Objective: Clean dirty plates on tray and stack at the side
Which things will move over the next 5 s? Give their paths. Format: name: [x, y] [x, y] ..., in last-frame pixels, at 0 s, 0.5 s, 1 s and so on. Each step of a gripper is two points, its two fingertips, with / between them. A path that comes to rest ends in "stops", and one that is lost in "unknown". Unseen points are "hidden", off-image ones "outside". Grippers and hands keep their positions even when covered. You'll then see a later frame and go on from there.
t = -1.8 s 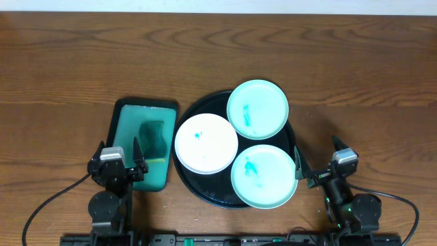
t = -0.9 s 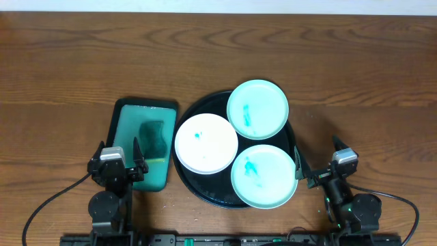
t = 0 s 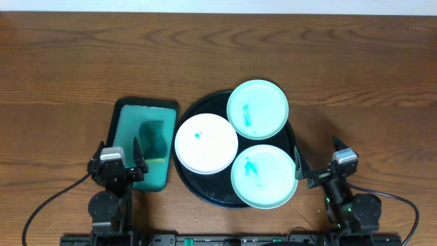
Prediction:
robot's left gripper: [105, 142]/[135, 139] [105, 142]/[135, 139] [105, 142]/[135, 139] [105, 142]/[135, 139] [105, 142]/[135, 139] [105, 142]/[135, 139] [105, 142]/[135, 139] [110, 141]/[139, 139] [133, 144]/[159, 144] [133, 131]/[159, 125] [136, 139]/[161, 132]
robot's right gripper: [296, 147]/[331, 137] [296, 147]/[331, 137] [296, 147]/[331, 137] [295, 147]/[330, 137] [293, 131]/[326, 120] [277, 130]/[305, 131] [272, 138]/[300, 139] [271, 137]/[300, 138] [271, 136]/[300, 138] [272, 137]/[300, 138] [254, 131]/[280, 129]

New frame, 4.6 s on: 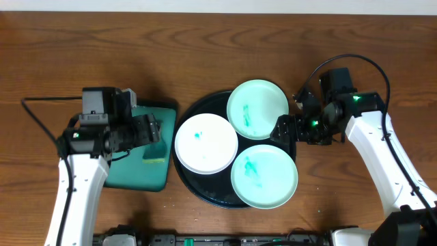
robot's left gripper: [134, 133]/[159, 127] [136, 140]/[161, 133] [122, 137]/[142, 132] [119, 142]/[149, 134] [119, 142]/[149, 134] [118, 142]/[149, 134] [118, 141]/[149, 133] [134, 120]/[136, 119] [143, 136]/[147, 135] [143, 141]/[155, 138] [145, 136]/[156, 134]
robot's right gripper: [271, 137]/[300, 138] [243, 133]/[269, 128] [226, 129]/[255, 125] [226, 134]/[246, 133] [227, 138]/[239, 139] [225, 137]/[235, 137] [229, 139]/[229, 139] stops

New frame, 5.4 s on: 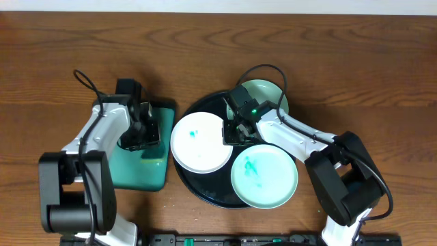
green and yellow sponge: [151, 141] [148, 133] [145, 124] [137, 126] [129, 127] [146, 144] [167, 143] [182, 141] [200, 145] [212, 138] [201, 134]
robot's left gripper: [147, 146]/[158, 144] [154, 141]/[155, 140] [145, 125]/[147, 124] [117, 102]/[119, 102] [120, 115]/[123, 115] [149, 151]/[151, 151] [162, 141]/[164, 140] [183, 142]/[185, 142] [196, 145]/[198, 145] [217, 141]/[219, 141] [194, 130]/[196, 130]

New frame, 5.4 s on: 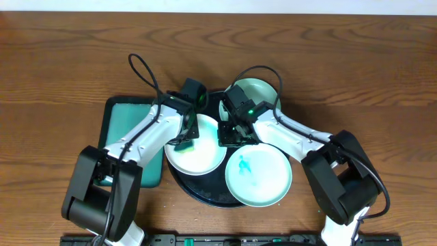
white plate: [196, 144] [197, 150] [199, 152] [199, 151] [198, 147] [197, 143] [197, 143] [197, 143] [197, 143] [196, 143] [204, 132]
mint green plate: [250, 108] [249, 108] [249, 109] [250, 109] [254, 113] [258, 118] stops
mint green plate: [258, 175] [259, 175] [259, 176] [259, 176] [253, 180] [247, 184] stops
green and yellow sponge: [185, 135] [185, 148] [200, 151] [205, 150] [201, 141] [190, 131] [146, 129] [133, 131] [135, 135] hidden hidden
robot's left gripper: [175, 137]/[177, 137] [180, 154]/[182, 154] [208, 154]/[210, 154] [207, 153]/[209, 153] [206, 145]/[208, 144] [190, 130]/[192, 129] [134, 125]/[136, 124] [127, 133]/[129, 132] [124, 141]/[144, 133] [112, 146]/[138, 133] [114, 150]/[141, 136]
robot's right gripper: [224, 142]/[224, 142] [225, 141]/[225, 141] [225, 142]/[225, 142] [226, 142]/[226, 142] [227, 142]/[227, 142] [227, 142]/[227, 142] [227, 142]/[227, 142] [227, 142]/[227, 142] [227, 142]/[227, 142] [226, 143]/[226, 143] [233, 134]/[233, 134]

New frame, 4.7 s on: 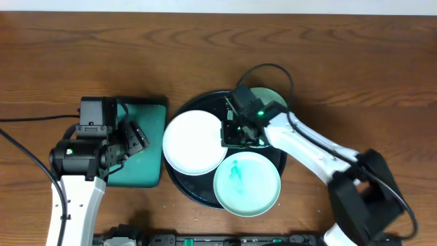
white plate: [195, 143] [212, 123] [217, 116] [219, 113] [218, 108] [223, 104] [223, 105] [214, 115] [223, 119] [302, 100] [365, 90]
robot's right gripper: [225, 141]/[225, 141] [244, 132]/[244, 132] [258, 108]/[258, 108] [267, 101]/[267, 101] [250, 100]/[250, 100] [240, 95]/[240, 95] [247, 99]/[247, 99] [235, 100]/[235, 100] [244, 106]/[244, 106] [327, 86]/[327, 86] [392, 115]/[392, 115]

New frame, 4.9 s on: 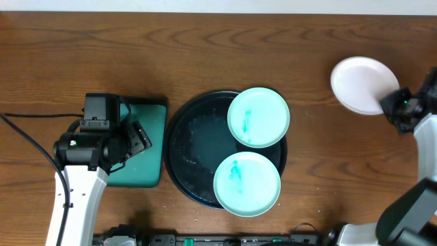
white plate: [365, 85] [365, 108] [362, 107] stops
mint green plate: [258, 118] [258, 118] [258, 118] [258, 118] [257, 115] [249, 114] [233, 115] [223, 122] [220, 126] stops
robot's left gripper: [115, 152]/[142, 138] [115, 154]/[142, 140] [115, 154]/[142, 140] [115, 154]/[142, 140] [115, 154]/[142, 140] [115, 154]/[142, 140] [115, 155]/[142, 141] [119, 151]/[138, 141] [125, 136]/[140, 129] [124, 138]/[134, 134] [134, 133]/[136, 133]
robot's right gripper: [388, 108]/[388, 108] [389, 125]/[390, 127] [381, 90]/[391, 101] [300, 87]/[312, 90] [275, 104]/[285, 106] [277, 106]/[277, 106] [258, 108]/[258, 108] [246, 118]/[246, 118] [247, 120]/[247, 120] stops

